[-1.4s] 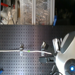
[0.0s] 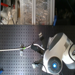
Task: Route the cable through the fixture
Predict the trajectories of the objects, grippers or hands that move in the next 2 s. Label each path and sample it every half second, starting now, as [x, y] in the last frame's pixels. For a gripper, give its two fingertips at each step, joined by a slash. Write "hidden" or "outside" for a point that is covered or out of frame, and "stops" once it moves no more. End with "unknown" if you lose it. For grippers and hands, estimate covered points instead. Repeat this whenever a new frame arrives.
white cable with green marker: [29, 47] [28, 46] [27, 46] stops
robot's right gripper: [46, 51]/[46, 50] [43, 51]/[43, 50] [40, 51]/[40, 50] [39, 50]/[39, 50] [38, 50]/[38, 49]

